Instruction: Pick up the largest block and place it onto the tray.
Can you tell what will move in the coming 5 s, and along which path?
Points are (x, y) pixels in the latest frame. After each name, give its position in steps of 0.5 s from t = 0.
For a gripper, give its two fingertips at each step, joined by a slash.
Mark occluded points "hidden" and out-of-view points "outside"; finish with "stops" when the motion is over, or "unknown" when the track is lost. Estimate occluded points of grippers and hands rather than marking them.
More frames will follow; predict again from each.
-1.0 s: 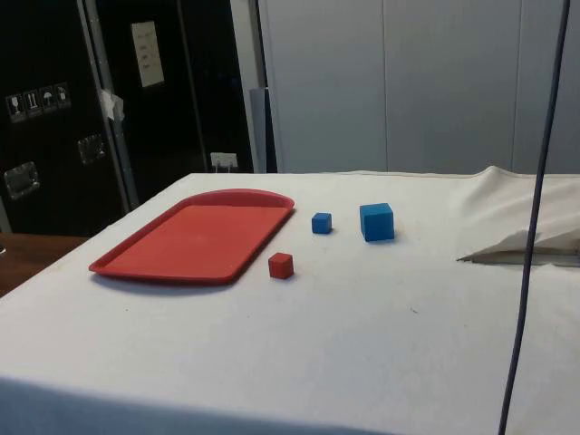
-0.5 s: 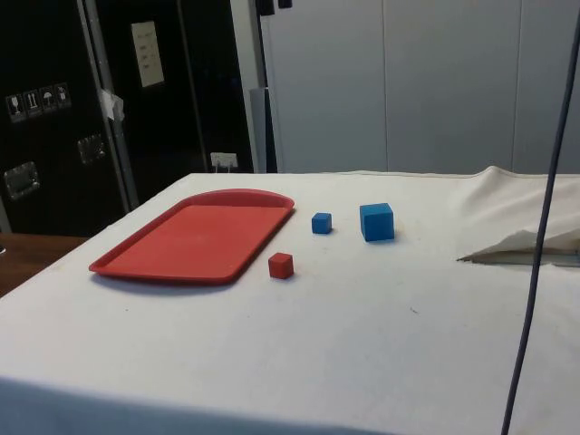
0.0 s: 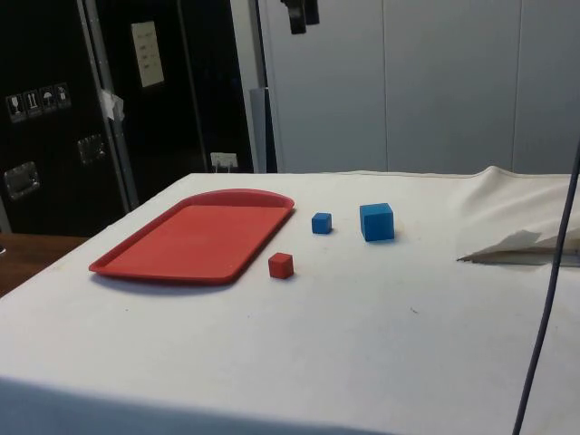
robot gripper: (298, 32)/(313, 22) (332, 63)/(343, 52) (353, 94)/(360, 82) (371, 126)/(375, 112) (379, 157)/(381, 140) (381, 184)/(381, 164) (381, 208)/(377, 186) (385, 223)/(379, 201) (383, 231)/(375, 208) (381, 233)/(375, 215) (377, 231)/(372, 217)

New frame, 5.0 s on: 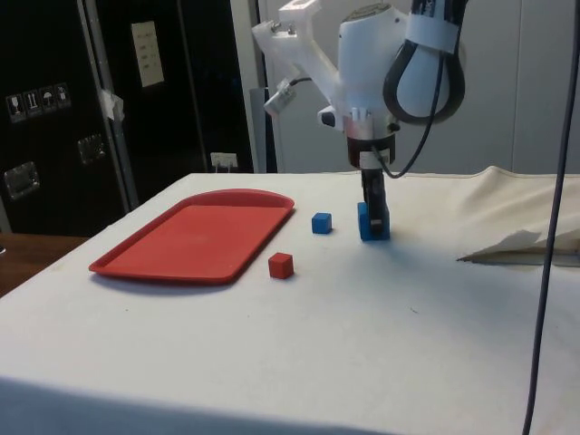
large blue block: (373, 221) (366, 203) (356, 180) (330, 157) (304, 134) (272, 128) (240, 134) (217, 158) (199, 189) (201, 209) (203, 227)
robot gripper: (377, 231)/(372, 217) (369, 211)/(365, 198) (359, 188)/(356, 178) (332, 165)/(331, 156) (304, 142)/(306, 134) (271, 134)/(274, 127) (237, 140)/(243, 133) (214, 163)/(221, 155) (195, 194)/(205, 185) (197, 215)/(207, 204) (198, 233)/(208, 221)

